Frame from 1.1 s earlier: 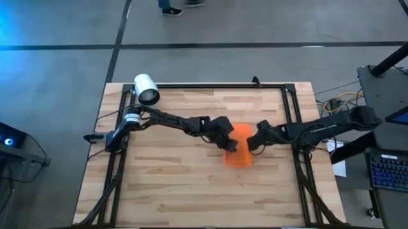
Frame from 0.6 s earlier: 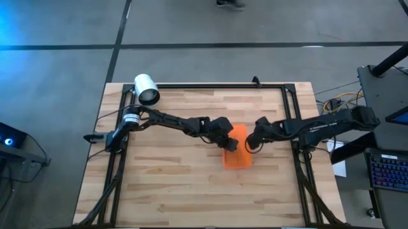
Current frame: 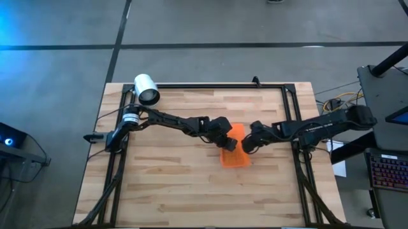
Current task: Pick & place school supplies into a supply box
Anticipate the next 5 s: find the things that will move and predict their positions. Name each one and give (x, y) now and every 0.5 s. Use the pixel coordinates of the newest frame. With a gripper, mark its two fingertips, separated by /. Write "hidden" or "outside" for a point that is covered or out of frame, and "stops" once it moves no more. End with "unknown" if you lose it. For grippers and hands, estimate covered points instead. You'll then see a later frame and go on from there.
orange supply box: (235, 146) (232, 145) (228, 144) (222, 142) (218, 141) (214, 140) stops
robot's left gripper: (234, 147)/(234, 147) (232, 147)/(232, 147) (228, 147)/(228, 147) (219, 131)/(219, 131) (202, 129)/(202, 129) (199, 131)/(199, 132) (197, 130)/(197, 130) (187, 139)/(187, 139) (171, 138)/(171, 138) (169, 141)/(169, 141) (161, 132)/(161, 132)
robot's right gripper: (246, 143)/(247, 143) (250, 136)/(250, 135) (255, 140)/(256, 140) (247, 144)/(247, 144) (235, 146)/(235, 145) (239, 134)/(240, 133) (258, 119)/(258, 119) (260, 124)/(260, 123) (265, 127)/(265, 126) (260, 133)/(260, 132) (259, 132)/(259, 131)

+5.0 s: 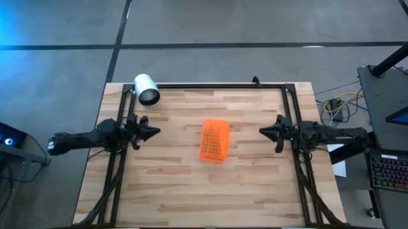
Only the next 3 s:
robot's left gripper: (161, 132)/(161, 132) (161, 126)/(161, 126) (161, 122)/(161, 122) stops

